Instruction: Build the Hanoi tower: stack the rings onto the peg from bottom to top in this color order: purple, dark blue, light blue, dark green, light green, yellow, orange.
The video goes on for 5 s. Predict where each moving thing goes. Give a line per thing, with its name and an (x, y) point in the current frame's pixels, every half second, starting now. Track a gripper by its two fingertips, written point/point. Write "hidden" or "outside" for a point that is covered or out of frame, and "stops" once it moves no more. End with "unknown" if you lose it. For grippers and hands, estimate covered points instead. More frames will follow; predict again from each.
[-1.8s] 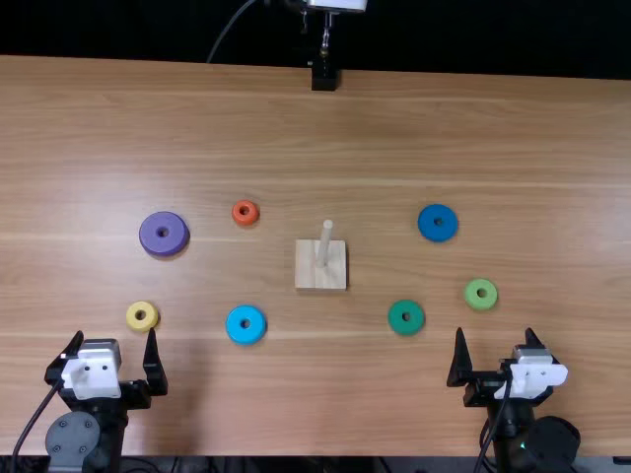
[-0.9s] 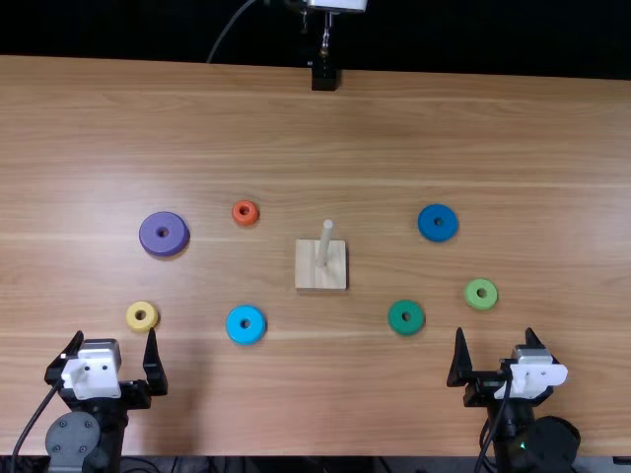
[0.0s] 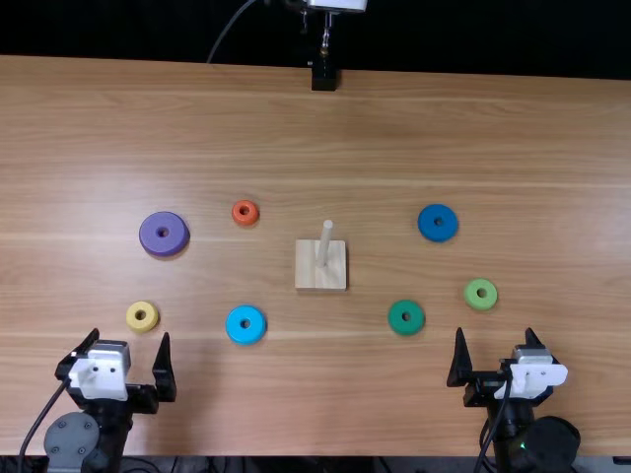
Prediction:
robot's left gripper: (100, 329)/(166, 333) (69, 271)/(145, 273) (95, 234)/(160, 237) (120, 246)/(177, 253) (135, 227)/(190, 236) (138, 219)/(193, 228) (142, 225)/(195, 235) (143, 227)/(194, 236) (145, 228)/(190, 236) (121, 217)/(174, 226) (191, 209)/(244, 228)

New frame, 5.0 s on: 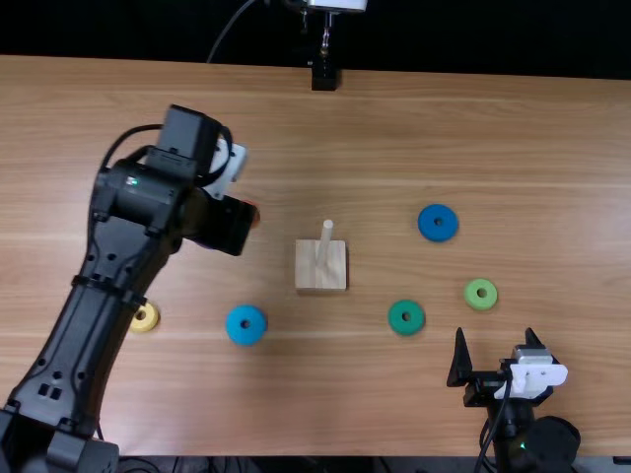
purple ring: hidden hidden (313, 213) hidden hidden hidden hidden (318, 240) (317, 263) stops
robot's left gripper: (191, 209)/(244, 228) (252, 195)/(307, 217) (292, 200)/(344, 223) (305, 210)/(355, 233) (308, 206)/(358, 229) (313, 200)/(362, 223) (307, 212)/(356, 235) (301, 225)/(349, 248) (300, 227)/(352, 252) (283, 209)/(340, 231) (179, 119)/(254, 133)

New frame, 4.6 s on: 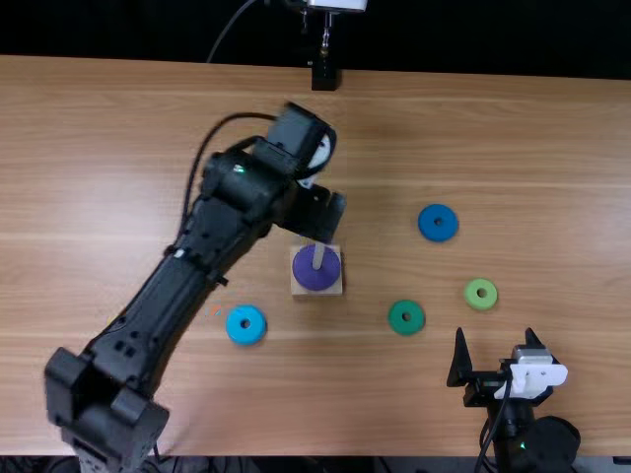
robot's left gripper: (269, 192)/(330, 213) (146, 123)/(222, 133) (82, 249)/(155, 248) (91, 310)/(160, 312) (95, 316)/(163, 318) (98, 326)/(165, 328) (100, 333)/(165, 335) stops
robot's right gripper: (459, 330)/(525, 328) (459, 330)/(525, 328) (459, 330)/(525, 328) (459, 330)/(525, 328) (459, 330)/(525, 328) (459, 330)/(525, 328) (459, 330)/(525, 328) (459, 330)/(525, 328) (459, 330)/(525, 328) (467, 329)/(534, 331) (521, 271)/(604, 275)

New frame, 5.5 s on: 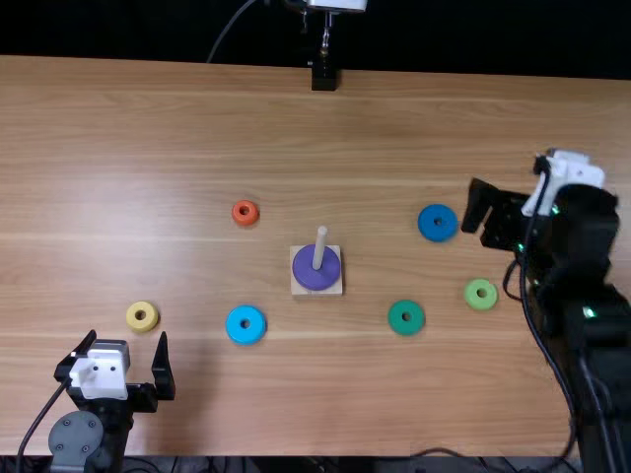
dark blue ring: (438, 223) hidden hidden (438, 223) (438, 223) (438, 223) (438, 223) (435, 220) (412, 218) hidden hidden
robot's right gripper: (469, 178)/(536, 188) (432, 207)/(489, 218) (412, 217)/(468, 224) (415, 213)/(470, 215) (412, 217)/(466, 218) (412, 215)/(466, 216) (416, 217)/(461, 218) (416, 216)/(456, 217) (388, 215)/(431, 208) (355, 213)/(402, 199) (322, 222)/(368, 204)

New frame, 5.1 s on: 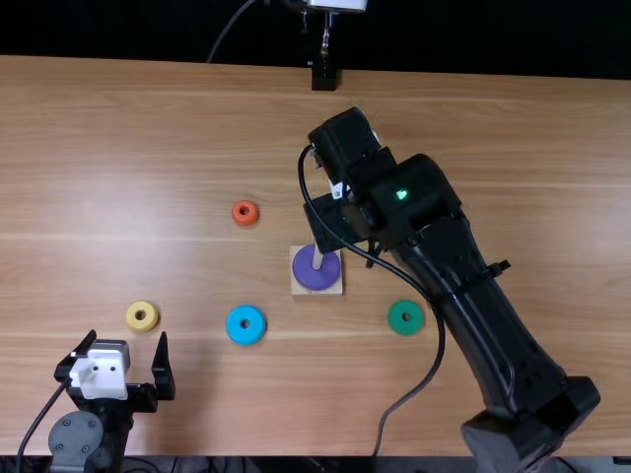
robot's right gripper: (318, 223)/(364, 205) (309, 228)/(355, 209) (302, 232)/(348, 212) (300, 233)/(345, 213) (299, 234)/(345, 214) (298, 235)/(342, 215) (296, 237)/(340, 218) (294, 241)/(341, 220) (289, 242)/(344, 217) (300, 204)/(364, 182) (420, 159)/(493, 156)

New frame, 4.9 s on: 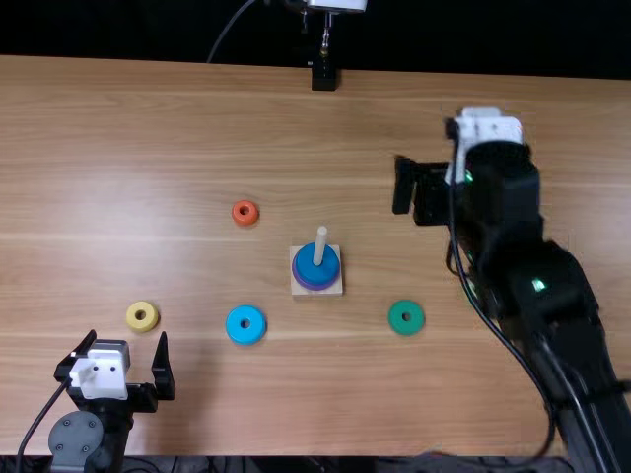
robot's left gripper: (100, 333)/(165, 335) (100, 333)/(165, 335) (100, 333)/(165, 335) (100, 333)/(165, 335) (100, 333)/(165, 335) (100, 333)/(165, 335) (100, 333)/(165, 335) (100, 333)/(165, 335) (91, 322)/(160, 324) (41, 252)/(126, 252) (106, 270)/(174, 271)
robot's right gripper: (403, 156)/(476, 152) (513, 236)/(594, 243) (508, 308)/(582, 321) (493, 320)/(562, 331) (474, 327)/(540, 333) stops

